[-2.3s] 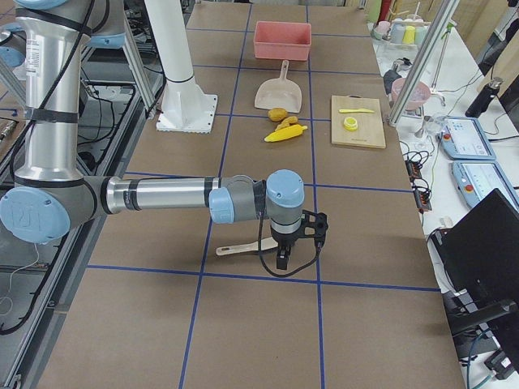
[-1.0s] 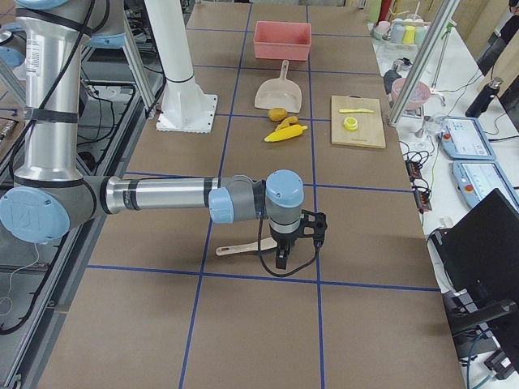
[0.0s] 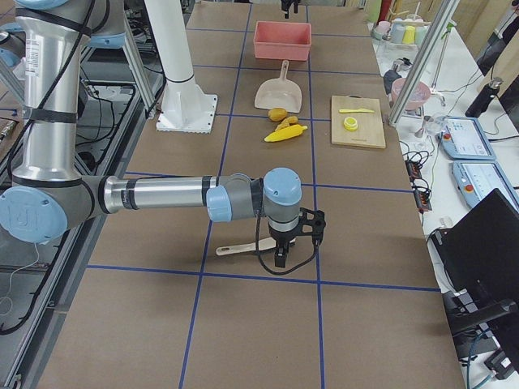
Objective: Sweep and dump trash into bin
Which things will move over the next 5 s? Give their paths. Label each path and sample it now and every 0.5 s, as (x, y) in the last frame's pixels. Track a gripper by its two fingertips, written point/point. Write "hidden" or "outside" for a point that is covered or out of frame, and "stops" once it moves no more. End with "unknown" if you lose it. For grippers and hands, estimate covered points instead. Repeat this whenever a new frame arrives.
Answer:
robot's left gripper: (295, 16)/(287, 21) (292, 35)/(279, 38) (302, 45)/(285, 47) (302, 51)/(286, 52) (301, 54)/(285, 56) (301, 53)/(285, 55) (306, 51)/(290, 54) (301, 58)/(284, 60) (294, 65)/(278, 65) (291, 68)/(275, 68) (290, 70)/(274, 69)
robot's right gripper: (286, 235)/(283, 262) (288, 228)/(284, 256) (291, 214)/(287, 241) (278, 192)/(276, 216) (247, 200)/(251, 222) (234, 211)/(241, 233) (229, 228)/(238, 250) (239, 235)/(247, 257) (245, 237)/(253, 259) (240, 235)/(246, 257) (235, 239)/(240, 258)

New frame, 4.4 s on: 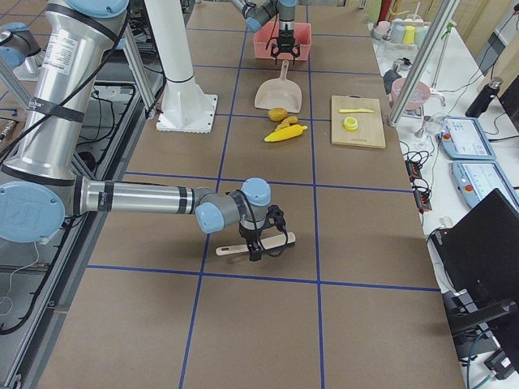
beige hand brush: (256, 245) (256, 245) (256, 245) (265, 231) (283, 206) (300, 182) (293, 169) (287, 156) (281, 143) (281, 141) (281, 139)
robot's right gripper: (241, 235)/(248, 257) (235, 238)/(241, 258) (236, 248)/(238, 256) (238, 245)/(240, 251) (253, 217)/(254, 223) (280, 185)/(280, 191) (280, 163)/(281, 168) (263, 147)/(263, 152) (260, 141)/(261, 146) (265, 138)/(266, 143) (265, 136)/(266, 141)

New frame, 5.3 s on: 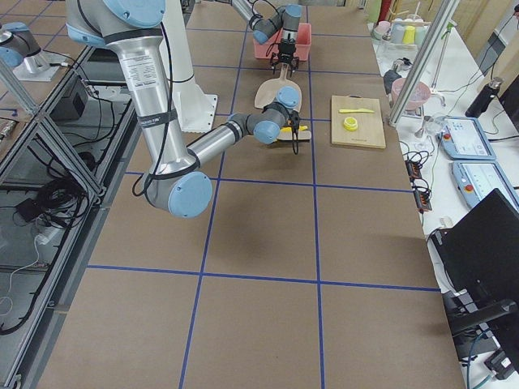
beige hand brush: (281, 137) (278, 136) (277, 136) (276, 136) (276, 135) (273, 131) (273, 127) (274, 123) (274, 119) (272, 115) (270, 110)
yellow corn cob: (285, 130) (286, 130) (286, 129) (286, 129) (285, 128) (284, 124) (284, 120) (283, 117) (282, 113) (281, 109) (281, 106)
tan ginger root: hidden (287, 122) (287, 122) (288, 122) (288, 122) (287, 118) (287, 115) (287, 112) (286, 108) (285, 103) (286, 100)
robot's right gripper: (262, 135)/(263, 140) (259, 135)/(259, 140) (259, 136)/(259, 141) (260, 134)/(261, 139) (258, 130)/(258, 135) (256, 126)/(256, 131) (255, 123)/(255, 128) (258, 119)/(257, 124) (259, 114)/(259, 118) (256, 111)/(255, 116) (254, 106)/(254, 110)

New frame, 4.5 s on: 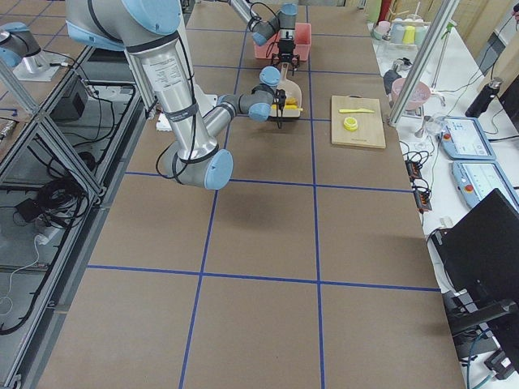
beige hand brush: (272, 114) (270, 110) (268, 106) (267, 101) (264, 100) (263, 95) (262, 90) (262, 87) (261, 96) (260, 105) (263, 109)
yellow corn cob: (281, 109) (281, 106) (280, 103) (280, 101) (280, 100) (280, 100) (280, 100) (280, 100) (280, 105) (280, 110) (285, 121)
robot's right gripper: (255, 111)/(255, 116) (254, 105)/(254, 110) (252, 100)/(252, 105) (251, 95)/(250, 100) (248, 95)/(248, 100) (247, 92)/(247, 97) (247, 86)/(246, 91) (252, 81)/(251, 86) (248, 96)/(247, 101) (244, 102)/(244, 106) (248, 94)/(247, 99)

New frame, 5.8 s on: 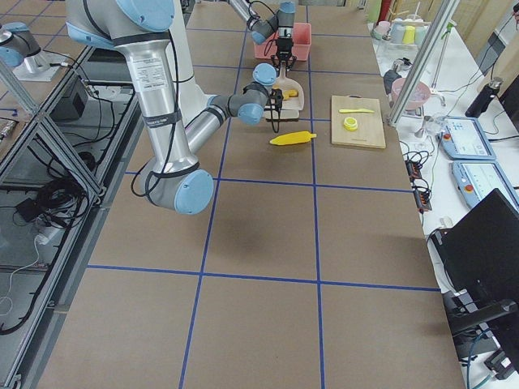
beige hand brush: (268, 116) (275, 134) (281, 151) (284, 153) (285, 152) (282, 140) (272, 132) (259, 125) (250, 119) (248, 115) (246, 116)
yellow corn cob: (293, 139) (295, 143) (296, 147) (296, 147) (295, 144) (285, 130) (276, 123) (269, 118) (265, 113) (266, 108) (265, 108)
robot's right gripper: (250, 114)/(250, 119) (253, 134)/(254, 139) (262, 157)/(264, 162) (275, 166)/(277, 171) (269, 157)/(271, 161) (264, 143)/(266, 147) (260, 135)/(261, 139) (244, 126)/(245, 130) (231, 121)/(231, 125) (232, 114)/(233, 119) (230, 118)/(230, 123)

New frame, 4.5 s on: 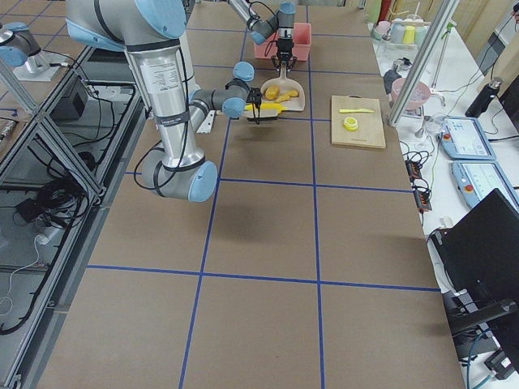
beige hand brush: (248, 115) (246, 116) (247, 113) (250, 106) (253, 103) (255, 102) stops
yellow corn cob: (266, 108) (265, 108) (267, 105) (269, 101) (271, 99) stops
robot's right gripper: (232, 114)/(233, 119) (229, 118)/(230, 123) (232, 114)/(232, 119) (235, 107)/(235, 112) (238, 101)/(238, 106) (241, 100)/(240, 105) (240, 101)/(239, 105) (240, 97)/(239, 102) stops

